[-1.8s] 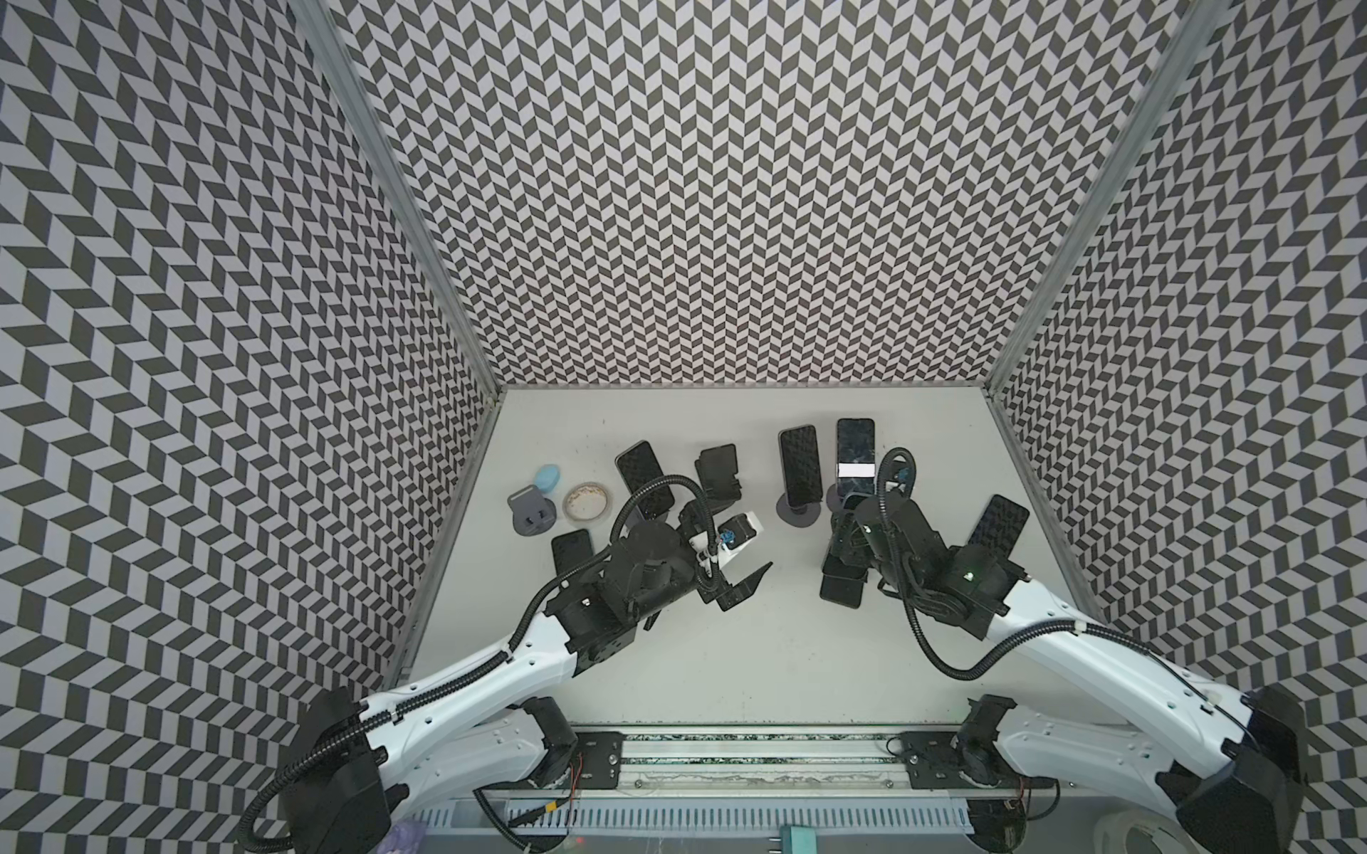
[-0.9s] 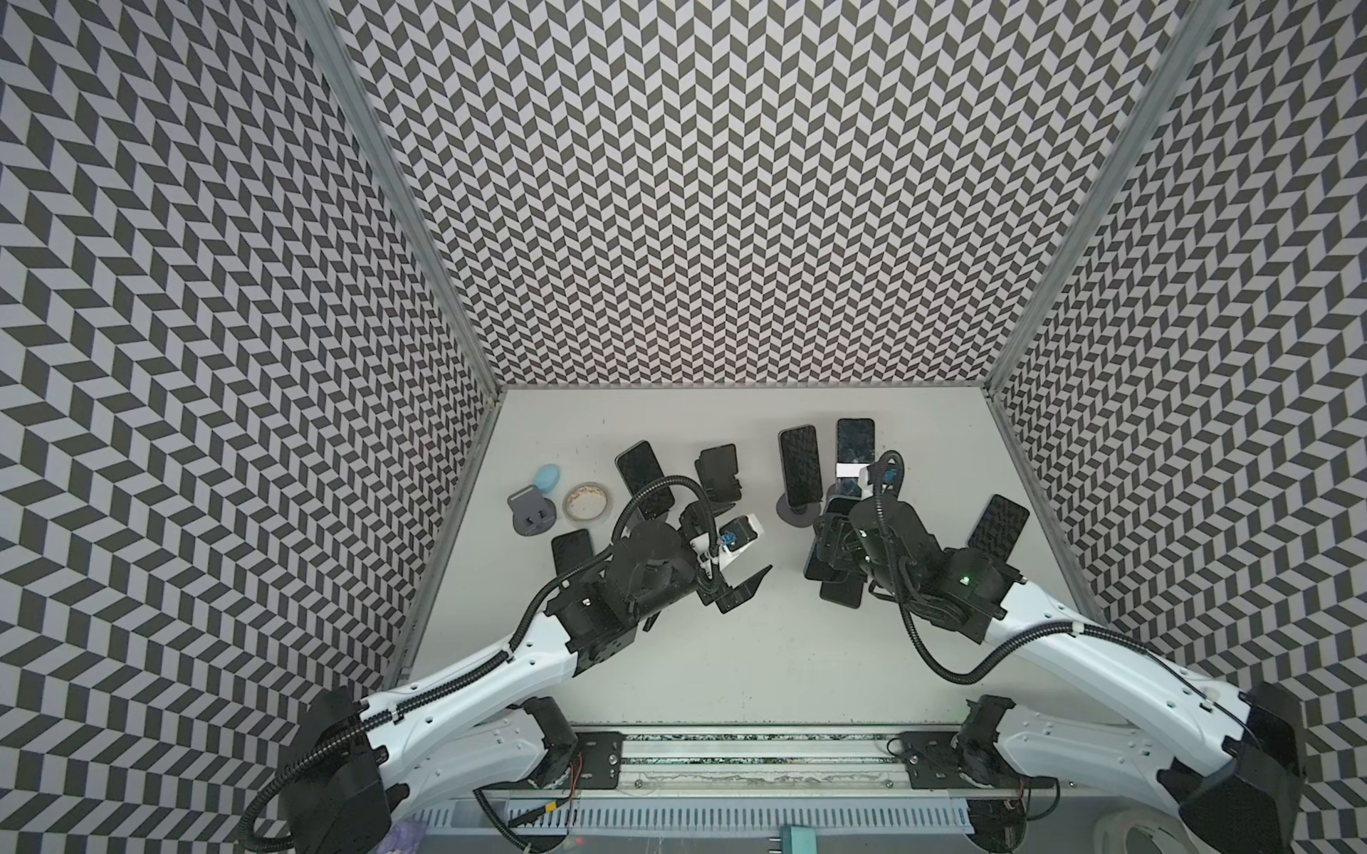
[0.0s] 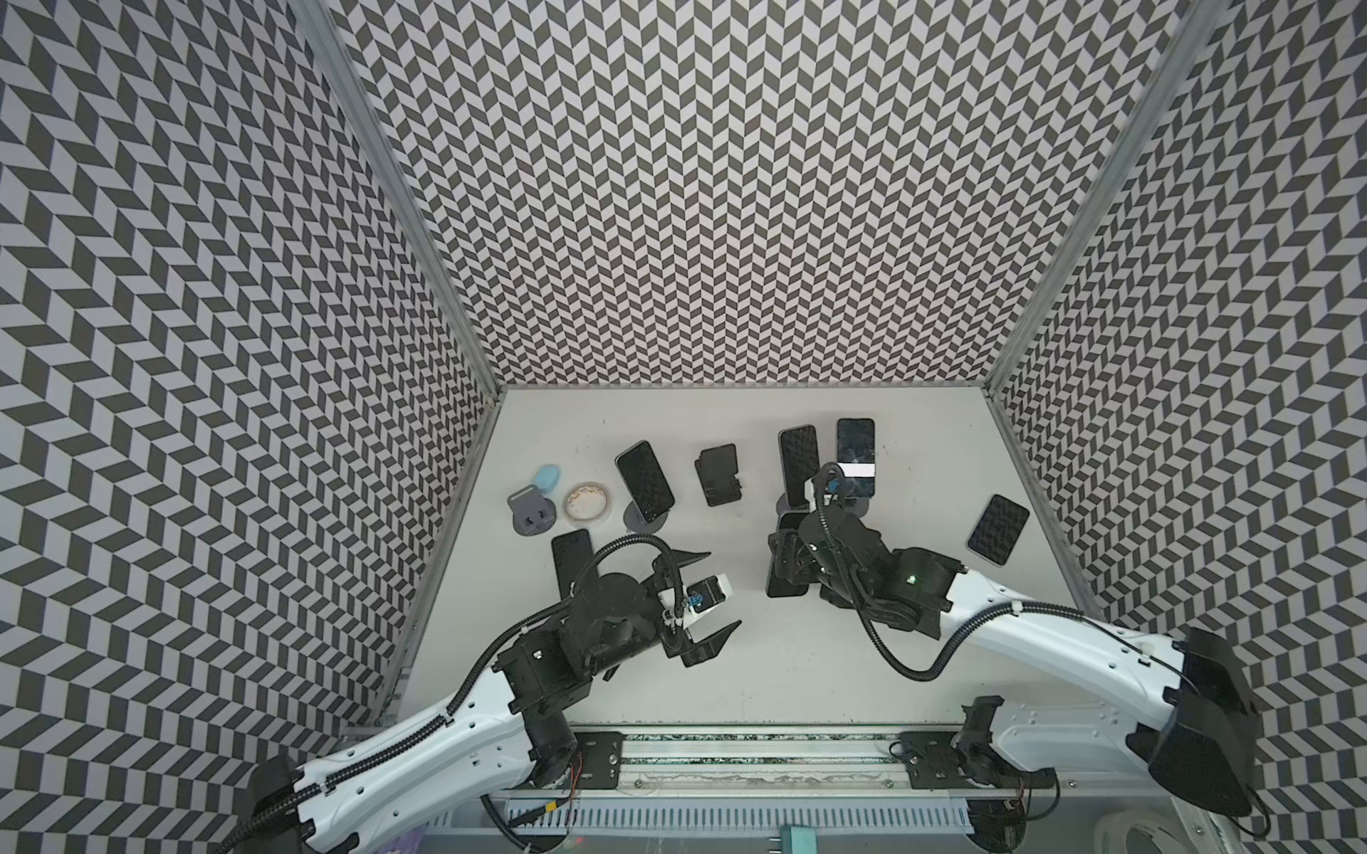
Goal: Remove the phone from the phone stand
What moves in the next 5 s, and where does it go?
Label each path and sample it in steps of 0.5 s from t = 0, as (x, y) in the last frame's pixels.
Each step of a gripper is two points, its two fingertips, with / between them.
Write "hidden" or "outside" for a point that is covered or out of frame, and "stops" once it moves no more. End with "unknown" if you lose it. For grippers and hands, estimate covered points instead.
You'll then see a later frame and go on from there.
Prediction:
black phone: (788, 555) (771, 566) (761, 574) (753, 583) (749, 589) (745, 593) (743, 596) (741, 597) (735, 593) stops
robot's right gripper: (771, 540)/(812, 538) (752, 553)/(792, 549) (737, 565)/(776, 560) (730, 572)/(768, 566) (726, 577)/(764, 571) (720, 577)/(757, 572) (715, 580)/(752, 576) (715, 584)/(752, 580) (709, 578)/(746, 574) stops

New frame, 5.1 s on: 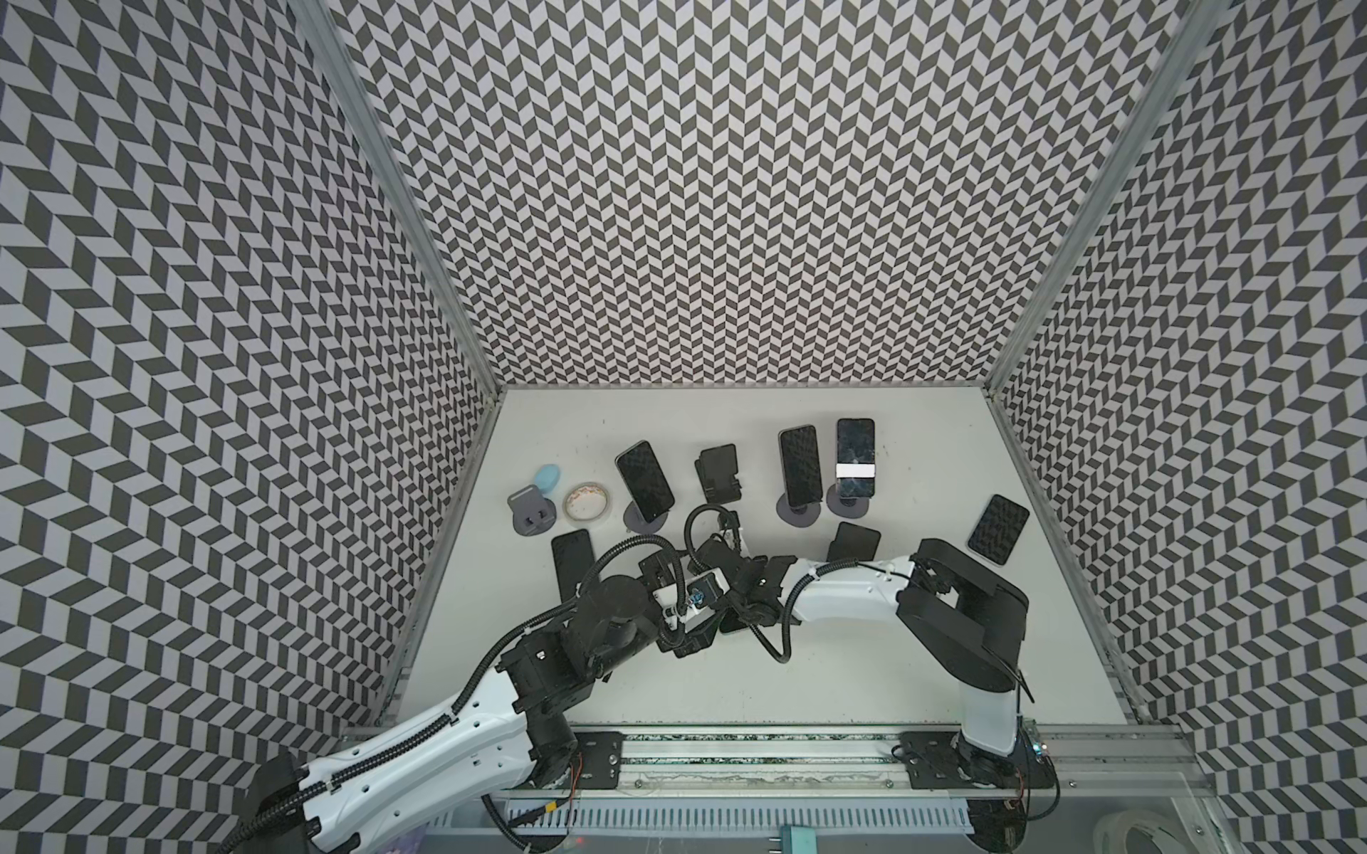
robot's left gripper: (694, 551)/(723, 609) (693, 551)/(723, 608) (693, 551)/(722, 607) (688, 547)/(719, 602) (690, 549)/(720, 605) (706, 563)/(730, 622) (725, 553)/(748, 615) (738, 536)/(764, 601) (772, 525)/(795, 591) (817, 518)/(834, 586) (821, 515)/(841, 582)
robot's right gripper: (704, 578)/(745, 572) (701, 580)/(746, 572) (706, 579)/(759, 572) (712, 553)/(768, 550) (740, 527)/(795, 528) (770, 526)/(824, 529) (798, 524)/(850, 527) (811, 519)/(866, 524) (835, 512)/(891, 524) (863, 515)/(912, 528) (859, 528)/(912, 539)

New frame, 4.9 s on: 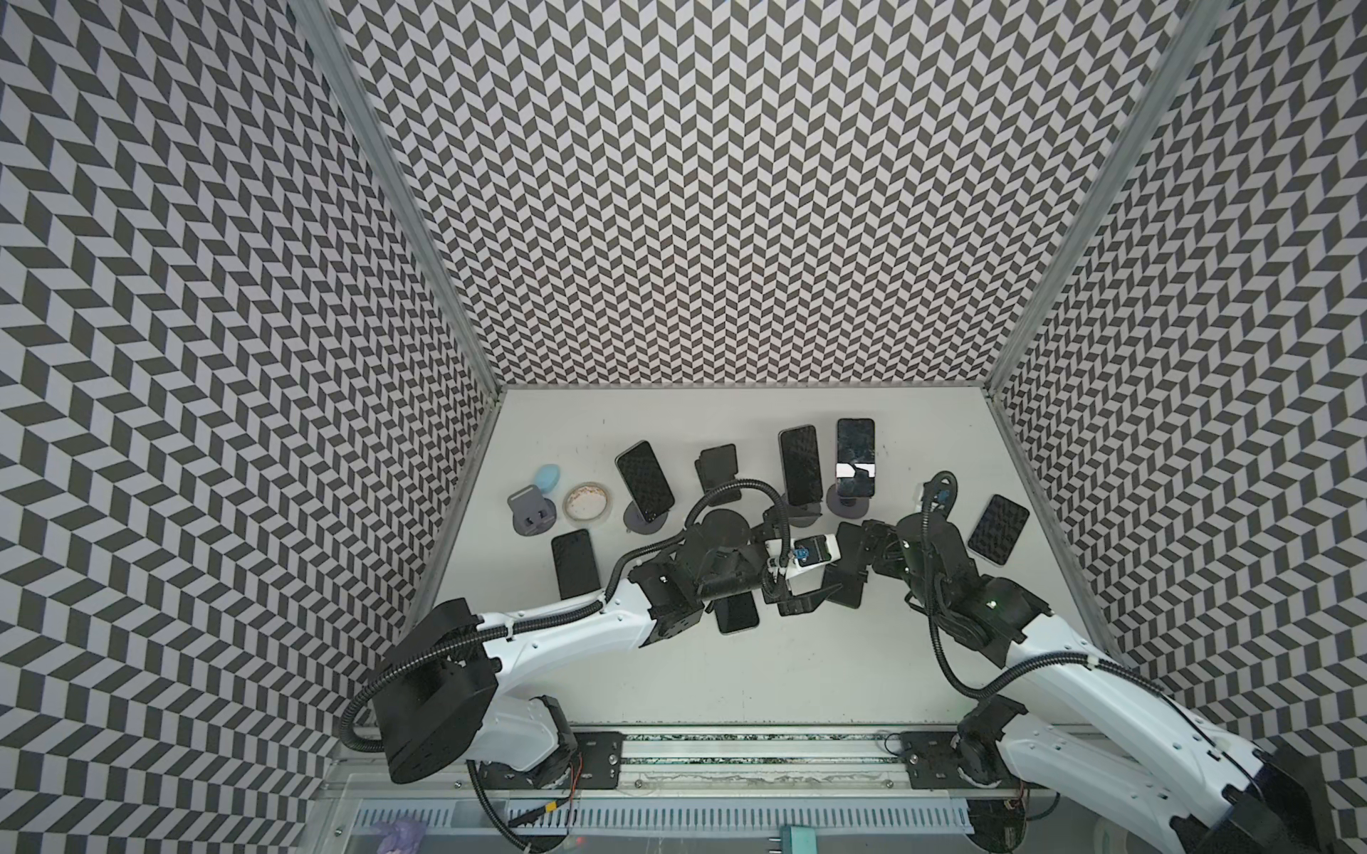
black folding phone stand: (848, 566) (848, 566) (848, 566) (848, 566) (850, 565) (874, 550) (909, 526) (923, 515) (924, 508) (925, 500) (926, 497)
robot's right gripper: (864, 525)/(917, 538) (844, 536)/(892, 545) (829, 535)/(877, 543) (830, 536)/(878, 546) (839, 538)/(876, 546) (865, 522)/(904, 531) (912, 500)/(949, 513) (918, 488)/(953, 501) (919, 484)/(954, 497) (918, 471)/(955, 485) (924, 444)/(977, 466)

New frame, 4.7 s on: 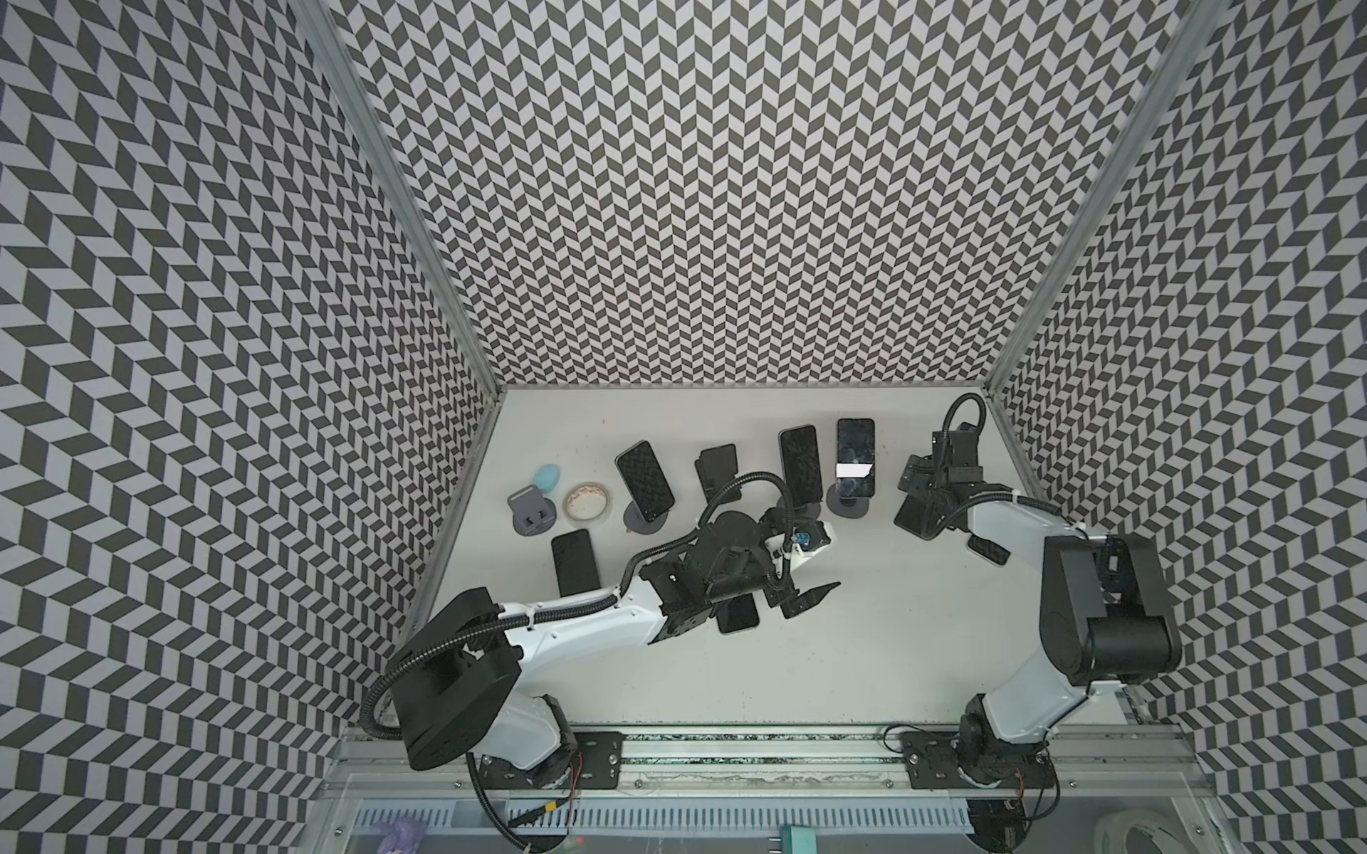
robot's left gripper: (813, 523)/(839, 584) (813, 522)/(840, 583) (785, 484)/(823, 532) (779, 451)/(819, 484) (807, 451)/(843, 476) (811, 468)/(845, 491) (803, 460)/(835, 479) stops
robot's right gripper: (913, 471)/(959, 489) (935, 429)/(989, 452) (885, 444)/(933, 452) (852, 464)/(901, 462) (852, 453)/(897, 454) (843, 456)/(890, 458) (835, 452)/(883, 454) (833, 454)/(882, 455) (829, 440)/(877, 440) stops

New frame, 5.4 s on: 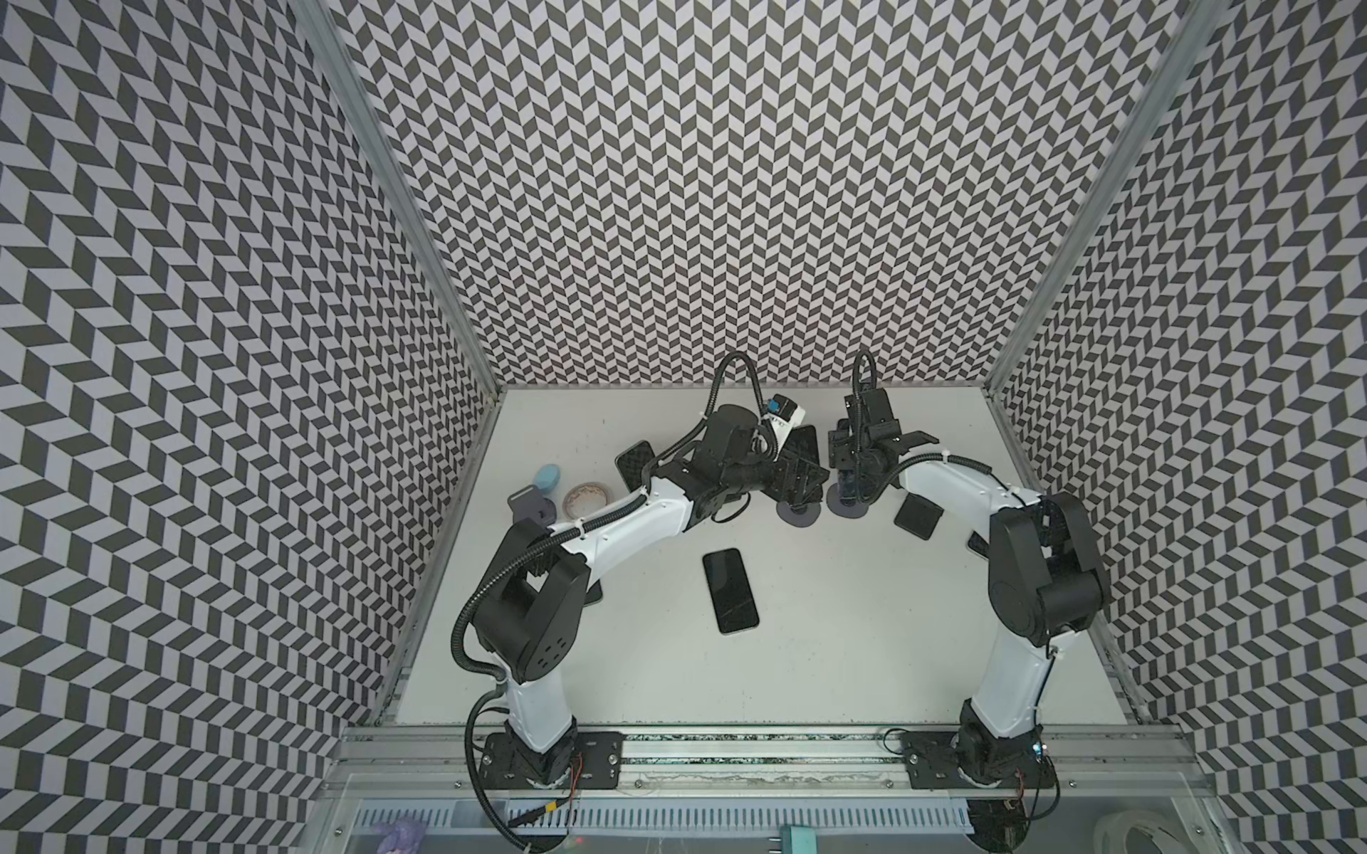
glossy black phone: (854, 457) (857, 452) (862, 444) (866, 449) (864, 474) (869, 517) (877, 561) (870, 592) (859, 624) (853, 636) (846, 649)
robot's left gripper: (799, 459)/(829, 475) (801, 458)/(831, 474) (802, 451)/(832, 467) (802, 451)/(832, 467) (817, 465)/(847, 486) (831, 481)/(862, 508) (804, 543)/(836, 574) (807, 598)/(839, 634) (796, 625)/(830, 661) (778, 640)/(813, 674) (773, 641)/(808, 675)
robot's right gripper: (835, 446)/(872, 444) (838, 443)/(876, 441) (845, 428)/(884, 427) (848, 429)/(888, 428) (837, 459)/(876, 458) (844, 502)/(883, 502) (855, 547)/(894, 549) (850, 569)/(889, 571) (831, 616)/(871, 616) (821, 631)/(861, 629) (816, 636)/(856, 631)

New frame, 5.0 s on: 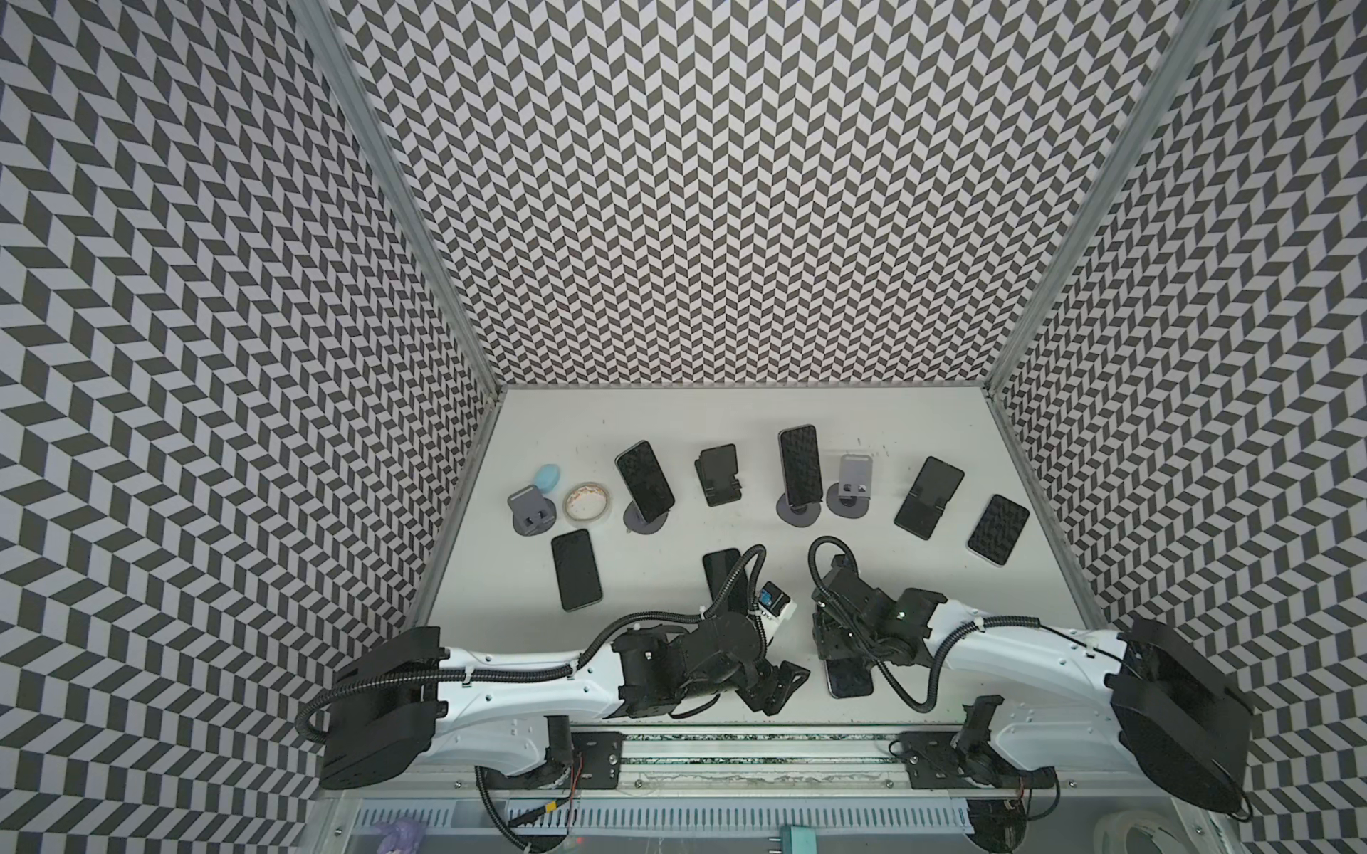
robot's left gripper: (773, 641)/(808, 675) (772, 642)/(808, 676) (773, 643)/(808, 676) (773, 644)/(809, 676) (773, 629)/(809, 662) (770, 583)/(809, 618) (731, 534)/(773, 562) (736, 503)/(776, 529) (747, 459)/(784, 481) (735, 441)/(772, 461) (718, 440)/(753, 457)
robot's right gripper: (816, 636)/(856, 631) (812, 632)/(852, 627) (806, 627)/(849, 621) (802, 627)/(850, 621) (809, 608)/(865, 604) (824, 582)/(880, 580) (826, 563)/(877, 557) (823, 540)/(870, 528) (813, 511)/(870, 492) (814, 487)/(871, 471) (801, 490)/(852, 474)

